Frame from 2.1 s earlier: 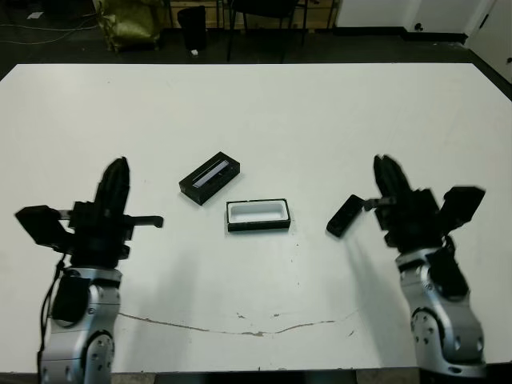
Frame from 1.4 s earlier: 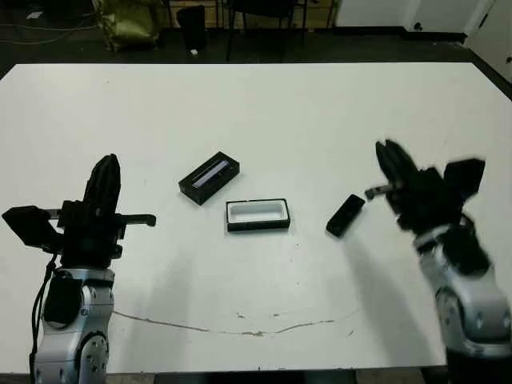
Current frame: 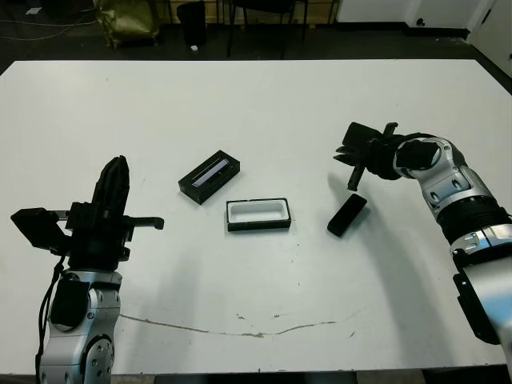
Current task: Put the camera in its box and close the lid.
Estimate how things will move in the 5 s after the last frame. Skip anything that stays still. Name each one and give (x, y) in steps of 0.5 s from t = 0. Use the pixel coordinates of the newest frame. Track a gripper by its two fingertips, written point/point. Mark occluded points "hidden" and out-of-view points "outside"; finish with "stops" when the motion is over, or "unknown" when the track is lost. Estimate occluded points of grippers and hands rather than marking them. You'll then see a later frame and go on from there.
black pocket camera: (346, 215) (346, 215) (346, 215) (346, 215) (346, 215) (348, 218) (351, 221) (354, 224) (358, 227) (360, 230) (360, 234)
right gripper: (333, 158)/(335, 150) (334, 167)/(335, 160) (336, 177)/(338, 170) (335, 179)/(337, 172) (338, 190)/(339, 183) (338, 196)/(339, 189) (347, 199)/(348, 192) (350, 205)/(351, 198) (357, 210)/(357, 203) (362, 216)/(362, 209) (366, 223)/(366, 216)

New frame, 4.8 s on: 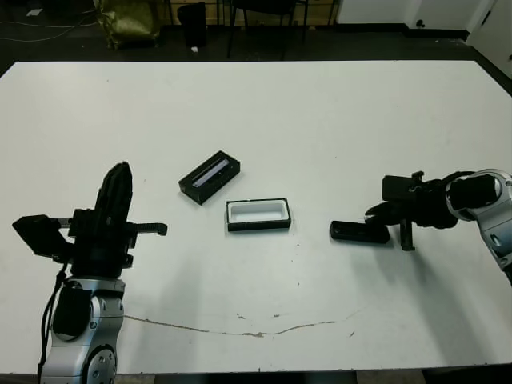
black pocket camera: (360, 233) (360, 236) (358, 243) (356, 246) stops
right gripper: (364, 221)/(365, 214) (368, 228)/(368, 222) (371, 240)/(370, 233) (373, 243)/(371, 236) (382, 222)/(383, 215) (405, 167)/(412, 157) (392, 199)/(403, 180) (378, 232)/(394, 202) (365, 257)/(389, 220) (353, 269)/(388, 229) (345, 273)/(379, 234)

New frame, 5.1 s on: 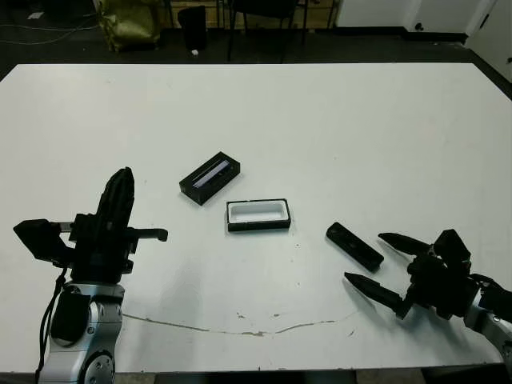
black pocket camera: (355, 246) (355, 246) (356, 246) (354, 247) (349, 199) (321, 174) (294, 178) (277, 189) (270, 196) (268, 200) (264, 203)
right gripper: (344, 274)/(378, 235) (346, 271)/(376, 239) (357, 261)/(371, 247) (355, 263)/(368, 246) (352, 216)/(366, 198) (327, 190)/(338, 169) (302, 190)/(308, 169) (286, 199)/(288, 179) (280, 205)/(281, 185) (277, 208)/(277, 188) (272, 212)/(273, 191)

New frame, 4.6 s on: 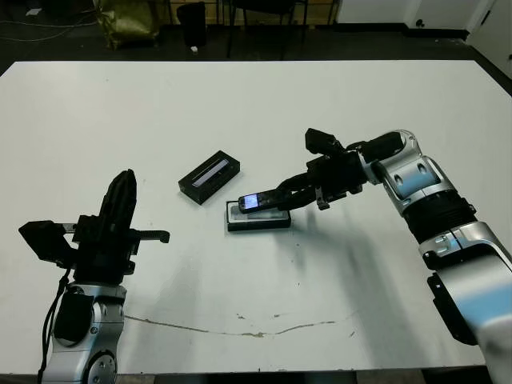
black pocket camera: (267, 200) (263, 204) (259, 208) (257, 209) stops
left gripper: (126, 170)/(131, 170) (126, 171)/(132, 171) (127, 173)/(133, 172) (128, 174)/(133, 173) (127, 174)/(132, 173) (128, 174)/(134, 173) (128, 174)/(134, 173) (127, 173)/(132, 172) (126, 172)/(132, 172) (131, 174)/(137, 173) (139, 176)/(146, 175)
right gripper: (277, 209)/(277, 188) (271, 212)/(272, 192) (265, 216)/(267, 197) (261, 217)/(264, 198) (262, 220)/(262, 198) (265, 234)/(257, 196) (265, 234)/(255, 184) (292, 170)/(311, 135) (360, 183)/(378, 175) (385, 205)/(395, 204) (380, 200)/(392, 199)

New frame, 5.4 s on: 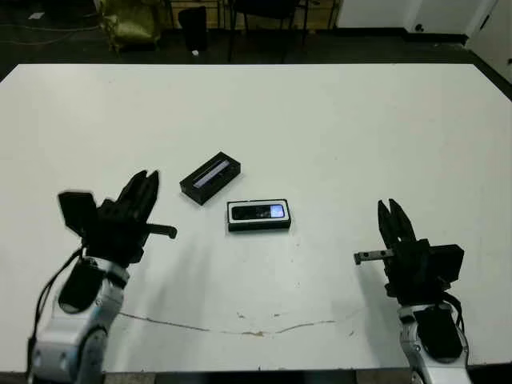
black box lid: (210, 178) (210, 178) (210, 178) (210, 178) (210, 178) (210, 178) (210, 178) (210, 178) (211, 178) (214, 178) (222, 181)
left gripper: (146, 170)/(158, 170) (165, 163)/(200, 177) (162, 171)/(206, 181) (167, 168)/(211, 186) (171, 166)/(214, 188) (176, 165)/(216, 188) (180, 163)/(218, 189) (184, 168)/(218, 190) (189, 172)/(219, 191) (194, 176)/(221, 193) (204, 176)/(225, 199)
right gripper: (379, 201)/(390, 199) (384, 201)/(394, 199) (380, 205)/(391, 203) (376, 209)/(387, 207) (375, 210)/(385, 208) (374, 211)/(384, 209) (373, 211)/(382, 210) (373, 213)/(383, 211) stops

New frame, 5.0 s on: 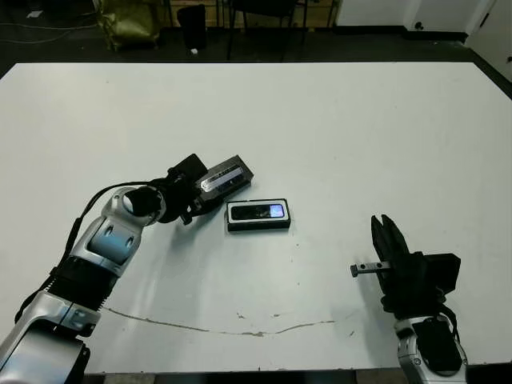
black box lid: (222, 181) (214, 134) (243, 154) (270, 183) (274, 206) (271, 206) (268, 206) (264, 207) (261, 207) stops
left gripper: (204, 176)/(225, 199) (190, 129)/(218, 157) (220, 137)/(237, 178) (248, 164)/(262, 198) (254, 187)/(262, 221) (253, 186)/(261, 221) (249, 186)/(256, 221) (246, 186)/(251, 221) (243, 187)/(248, 222) (241, 188)/(248, 223) (238, 191)/(247, 226)
right gripper: (373, 216)/(382, 214) (370, 218)/(379, 216) (368, 218)/(378, 217) (369, 218)/(378, 217) (367, 220)/(377, 218) (366, 220)/(376, 219) (365, 222)/(374, 221) (363, 224)/(373, 222) stops

